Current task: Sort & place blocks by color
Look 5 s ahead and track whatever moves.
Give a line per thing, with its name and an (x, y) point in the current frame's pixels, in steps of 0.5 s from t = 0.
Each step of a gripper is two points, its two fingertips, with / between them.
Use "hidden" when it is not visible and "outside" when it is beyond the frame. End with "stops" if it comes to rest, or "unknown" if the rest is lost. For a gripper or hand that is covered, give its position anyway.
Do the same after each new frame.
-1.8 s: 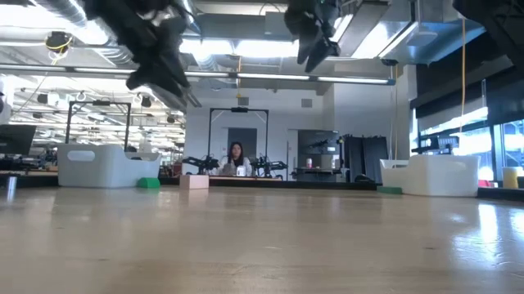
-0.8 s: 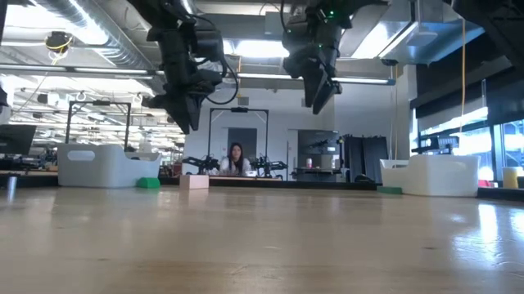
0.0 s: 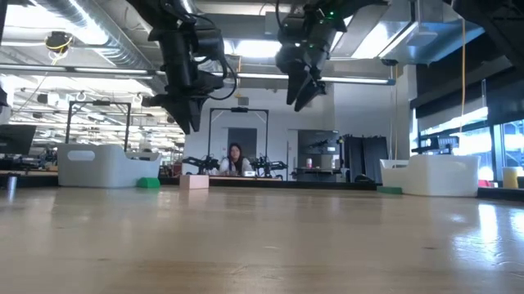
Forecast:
pink rectangular block: (194, 182) (194, 182) (194, 182) (194, 182) (194, 182) (195, 182) (191, 165) (166, 138) (136, 142) (128, 153) hidden
robot's left gripper: (189, 133)/(196, 132) (191, 136)/(208, 131) (187, 168)/(206, 167) (180, 181)/(198, 184) (180, 189)/(198, 192) (186, 191)/(198, 193) (182, 179)/(189, 180) (160, 134)/(167, 135) (121, 152)/(129, 153) (120, 163)/(130, 164) (120, 159)/(135, 160)
robot's right gripper: (288, 105)/(295, 111) (277, 101)/(284, 107) (276, 100)/(283, 107) (275, 100)/(282, 106) (275, 100)/(282, 106) (275, 100)/(282, 106) (275, 100)/(282, 106) (274, 100)/(281, 106) (271, 98)/(279, 104) (267, 96)/(274, 102) (265, 94)/(272, 100)

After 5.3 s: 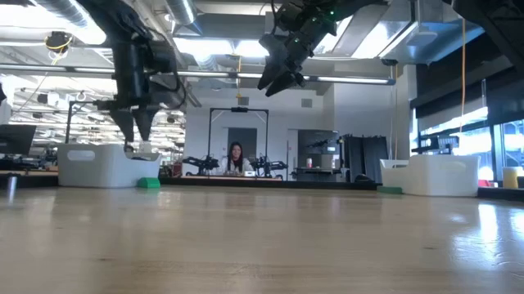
green half-round block: (148, 183) (148, 183) (148, 183) (148, 183) (138, 180) stops
robot's left gripper: (132, 141)/(145, 141) (154, 126)/(158, 119) (156, 155)/(150, 153) (158, 171)/(149, 174) (154, 179)/(144, 183) (157, 181)/(149, 184) (153, 167)/(151, 169) (151, 169)/(152, 170) (145, 182)/(146, 184) (140, 179)/(145, 182) (135, 176)/(143, 181)

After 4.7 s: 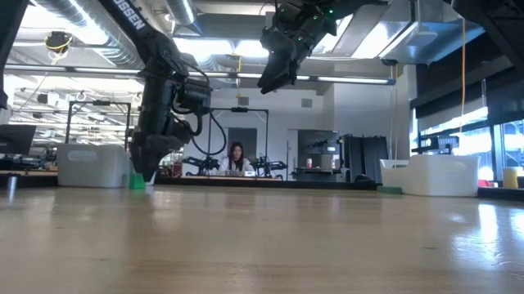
green half-round block: (138, 180) (138, 180) (138, 180) (135, 180) (174, 149) (190, 121) (200, 94) (210, 67) (213, 63) (214, 61) (216, 58)
robot's left gripper: (136, 175)/(142, 180) (133, 177)/(142, 182) (128, 179)/(138, 184) (130, 180)/(134, 182) (171, 158)/(174, 159) (213, 102)/(215, 100) (218, 73)/(217, 68) (220, 64)/(219, 58) (220, 65)/(218, 59) (220, 65)/(218, 59) (225, 59)/(223, 52)
robot's right gripper: (258, 86)/(261, 92) (258, 86)/(261, 92) (258, 86)/(261, 92) (258, 86)/(261, 92) (257, 82)/(257, 88) (269, 87)/(264, 92) (255, 77)/(244, 76) (232, 64)/(224, 58) (231, 62)/(223, 57) (231, 61)/(221, 55) (228, 53)/(217, 47)

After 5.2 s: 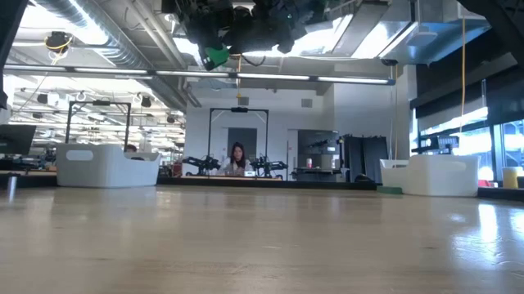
green half-round block: (217, 56) (218, 55) (219, 52) (219, 52) (218, 51) (218, 49) (217, 47) (217, 47) (217, 48) (217, 50) (226, 62)

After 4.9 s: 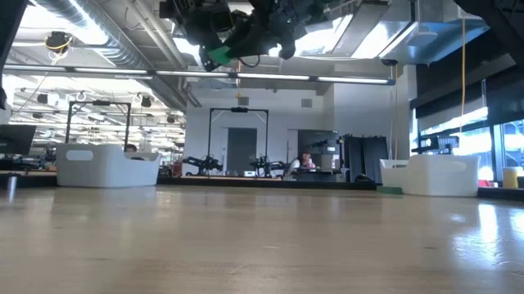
green half-round block: (220, 56) (243, 78) (270, 101) (325, 119) (378, 137) hidden hidden hidden hidden hidden hidden
robot's left gripper: (226, 60)/(223, 48) (216, 79)/(214, 72) (211, 80)/(207, 74) (212, 74)/(208, 68) (214, 72)/(210, 65) stops
robot's right gripper: (224, 51)/(218, 47) (229, 59)/(223, 56) (268, 97)/(267, 97) (320, 117)/(322, 118) (367, 125)/(371, 125) (406, 164)/(410, 162) (404, 173)/(411, 170) (364, 154)/(372, 153) (354, 169)/(366, 168) (371, 183)/(386, 180) (369, 189)/(384, 188)

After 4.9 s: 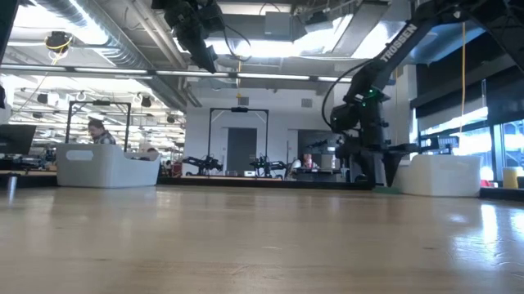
flat green block: (386, 190) (379, 190) (373, 190) (369, 189) (370, 189) (370, 189) (370, 189) (371, 185) (379, 161) (397, 138) (412, 149)
robot's right gripper: (372, 190)/(387, 189) (353, 186)/(366, 186) (356, 185)/(368, 186) (356, 179)/(368, 178) (361, 190)/(372, 189) (361, 194)/(372, 193) (363, 195)/(370, 194) (365, 189)/(371, 189) (373, 166)/(379, 165) (390, 139)/(393, 137) (407, 164)/(412, 162)

